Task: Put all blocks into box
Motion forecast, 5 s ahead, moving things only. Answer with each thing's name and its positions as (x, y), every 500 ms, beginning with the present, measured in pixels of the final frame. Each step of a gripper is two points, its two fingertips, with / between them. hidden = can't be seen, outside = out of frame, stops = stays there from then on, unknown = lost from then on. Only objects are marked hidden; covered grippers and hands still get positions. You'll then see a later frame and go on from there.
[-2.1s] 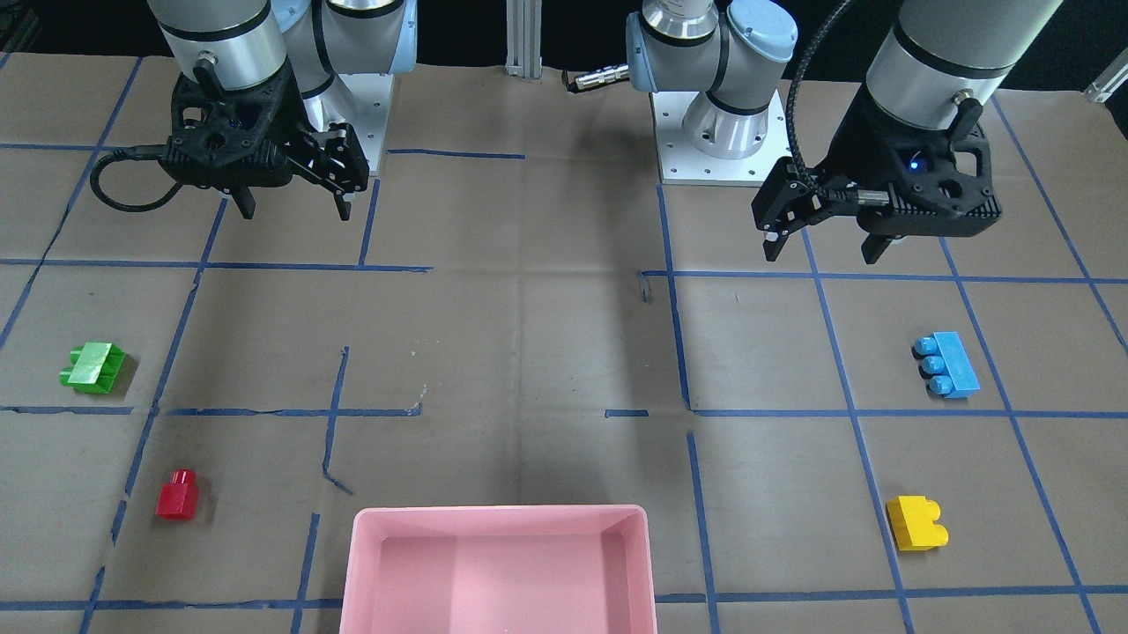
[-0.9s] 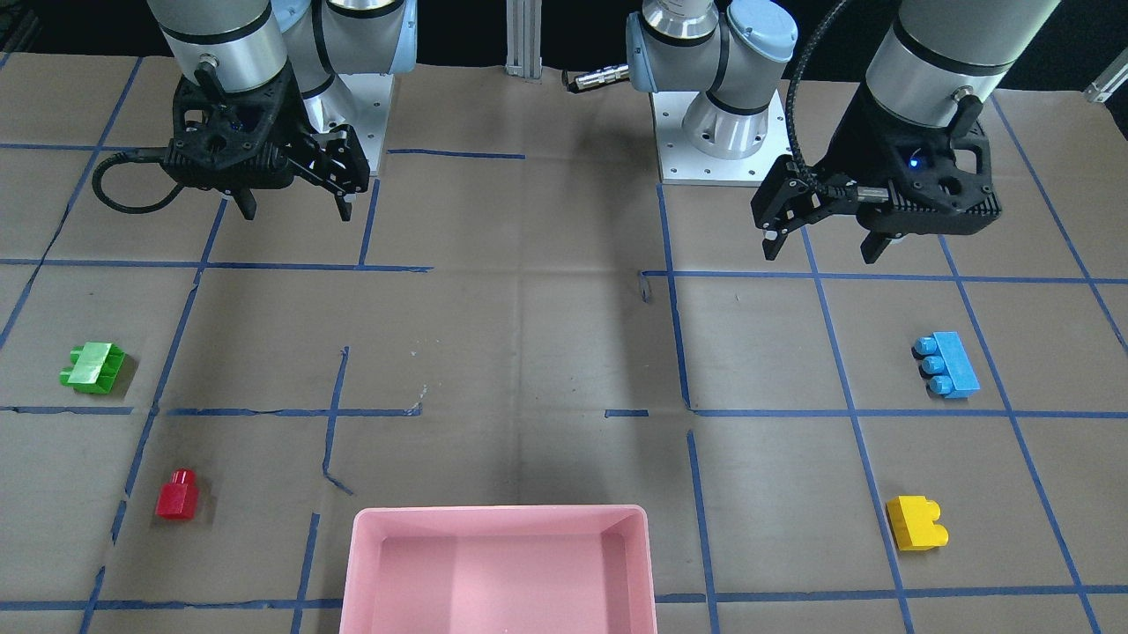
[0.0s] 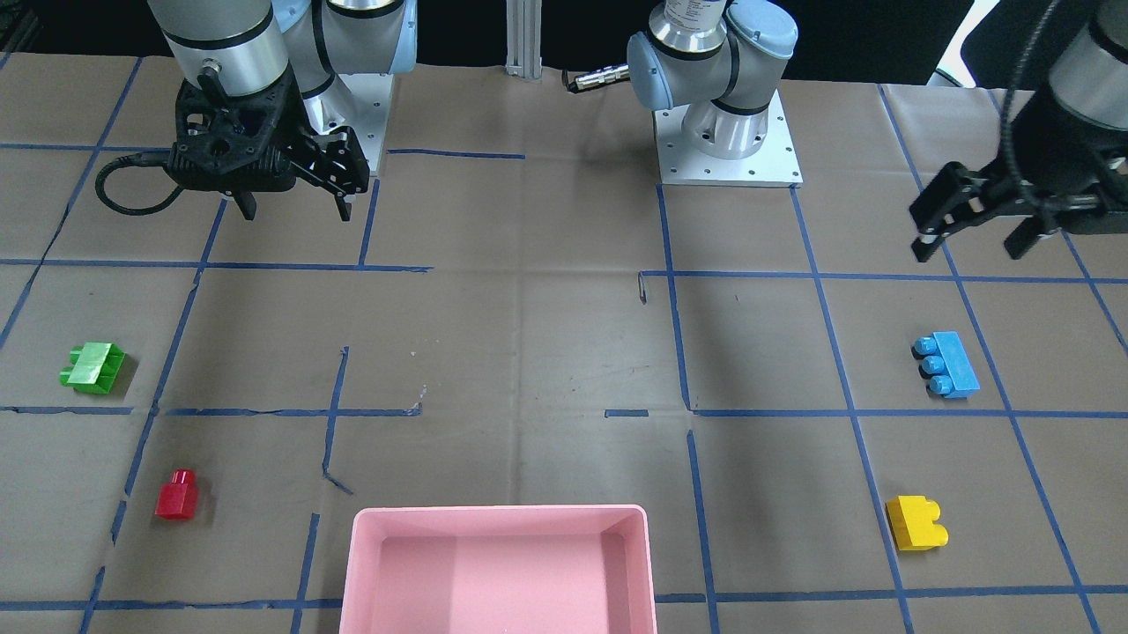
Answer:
blue block: (947, 365) (947, 365) (947, 365) (947, 365) (947, 365) (947, 365) (947, 365) (949, 365) (978, 364) (1018, 363) (1058, 361)
robot's left gripper: (996, 255)/(912, 257) (1111, 252)/(1037, 254) (1089, 295)/(1022, 298) (1043, 344)/(985, 348) (998, 372)/(945, 378) (978, 377)/(926, 384) (967, 374)/(915, 380) (969, 375)/(924, 380) (963, 377)/(928, 381) (973, 377)/(937, 380) (1061, 369)/(1019, 371)
robot's right gripper: (345, 218)/(258, 216) (344, 220)/(257, 219) (306, 223)/(216, 227) (189, 233)/(94, 241) (85, 293)/outside (61, 350)/outside (81, 347)/(6, 348) (97, 347)/(28, 345) (102, 358)/(36, 355) (106, 366)/(41, 365) (116, 366)/(52, 365)

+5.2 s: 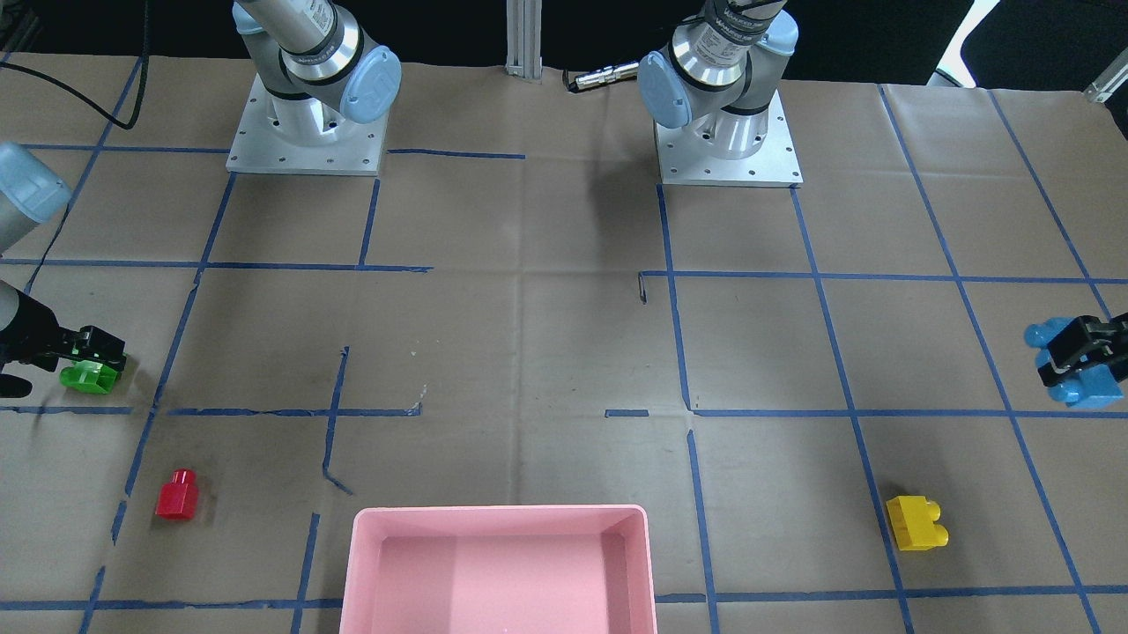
blue block: (1075, 361) (914, 424) (754, 486) (619, 543) (581, 578) (582, 620) (578, 622) (571, 613) stops
green block: (92, 370) (90, 370) (88, 371) (80, 373) (51, 378) (15, 391) (30, 398) (64, 405) (192, 448) (322, 506) (452, 601)
robot's left gripper: (1087, 380)/(1040, 379) (1012, 453)/(955, 449) (801, 515)/(744, 517) (639, 559)/(584, 562) (604, 603)/(550, 606) (614, 632)/outside outside (862, 601)/(777, 612) (1018, 557)/(937, 554) (1023, 531)/(950, 523) (977, 529)/(910, 522)
robot's right gripper: (120, 365)/(57, 364) (124, 364)/(62, 364) (116, 366)/(74, 366) (106, 371)/(63, 371) (65, 378)/(18, 380) (33, 391)/outside (23, 391)/outside (115, 398)/(44, 404) (318, 465)/(256, 467) (455, 565)/(397, 563) (494, 595)/(439, 592)

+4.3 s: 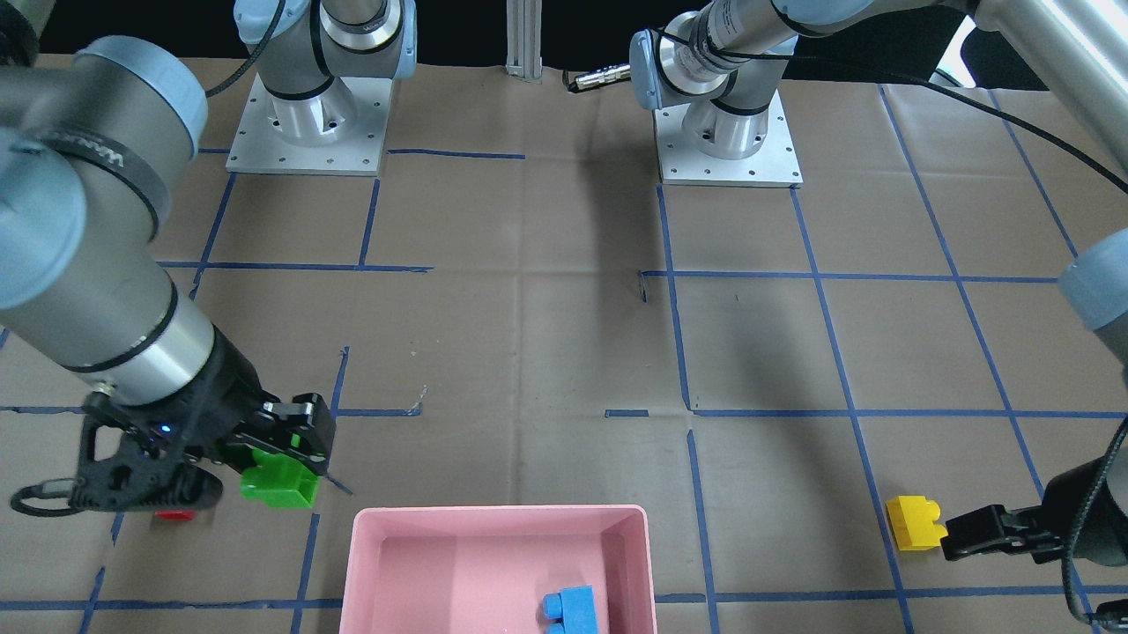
green block: (282, 477) (412, 572) (466, 611) stops
yellow block: (916, 523) (916, 523) (916, 523) (916, 523) (916, 523) (916, 523) (916, 523) (929, 525) (960, 532) (874, 553) (726, 583)
red block: (176, 495) (176, 495) hidden hidden (176, 495) (176, 495) (176, 495) (176, 495) (176, 495) (163, 498) (144, 503)
robot's left gripper: (1036, 536)/(961, 528) (988, 528)/(920, 520) (958, 526)/(892, 521) (949, 520)/(886, 518) (952, 520)/(889, 519) (954, 527)/(894, 527) (942, 529)/(895, 529) (938, 529)/(898, 529) (974, 536)/(929, 535) (964, 561)/(913, 562) (776, 574)/(723, 585)
robot's right gripper: (426, 539)/(367, 538) (489, 592)/(434, 589) (503, 596)/(421, 593) (383, 571)/(289, 584) (221, 472)/(124, 485) (194, 458)/(115, 466) (218, 469)/(149, 475) (212, 480)/(145, 485) (204, 489)/(145, 493) (195, 493)/(154, 496) (177, 501)/(148, 503)

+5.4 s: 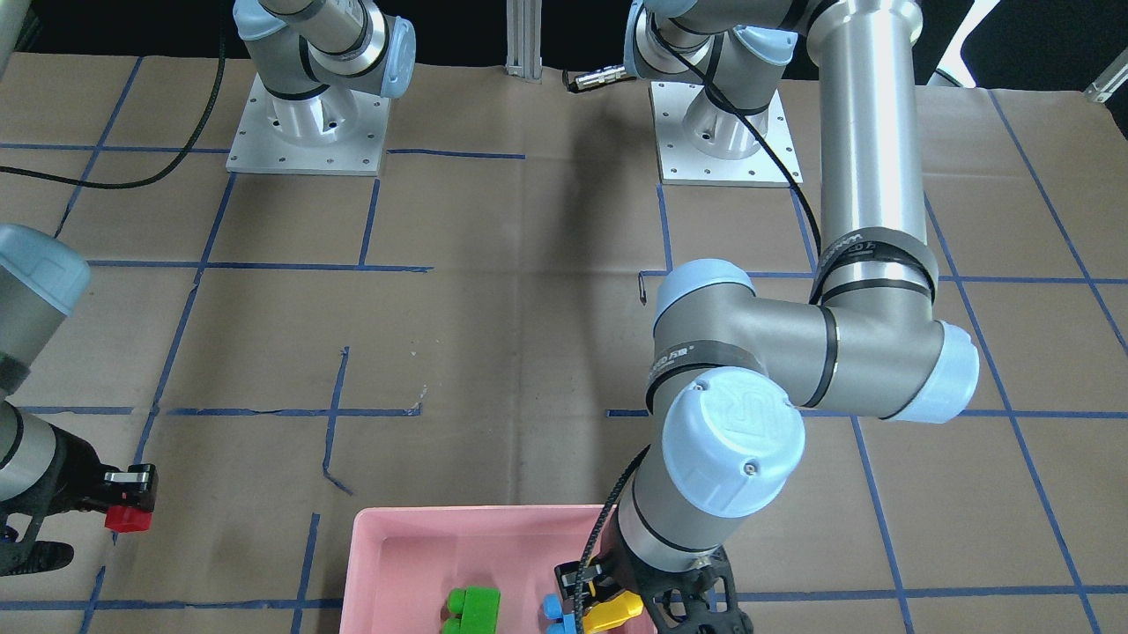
yellow block: (610, 606) (562, 606) (514, 606) stops
red block: (129, 507) (181, 517) (233, 527) (398, 581) (503, 610) (541, 612) stops
robot's left gripper: (645, 586)/(592, 602) (614, 606)/(543, 627) (669, 582)/(584, 602) (794, 469)/(705, 475) (824, 320)/(735, 317) (828, 265)/(738, 261) stops
robot's right gripper: (150, 502)/(120, 505) (168, 505)/(137, 511) (293, 523)/(263, 528) (460, 567)/(431, 568) (522, 603)/(481, 601) (529, 591)/(451, 590) (436, 524)/(351, 535) (392, 400)/(300, 413) (385, 273)/(300, 285) (368, 248)/(286, 256) (355, 241)/(268, 248)

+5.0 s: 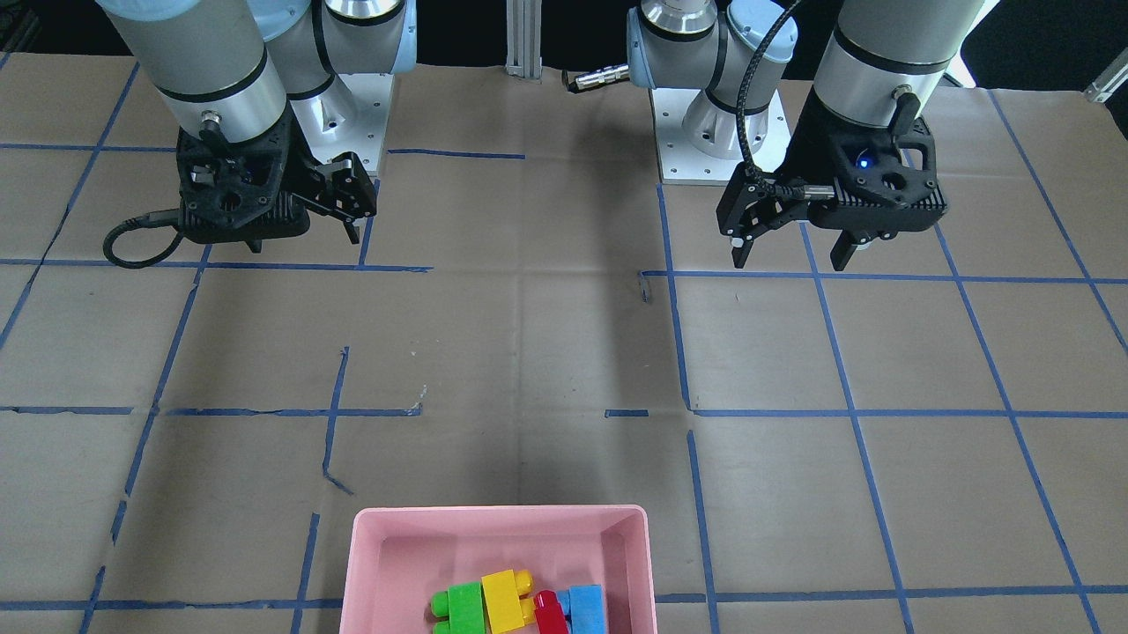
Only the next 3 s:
robot's right gripper: (354, 240)/(266, 247) (355, 220)/(267, 227) (359, 209)/(273, 216) stops

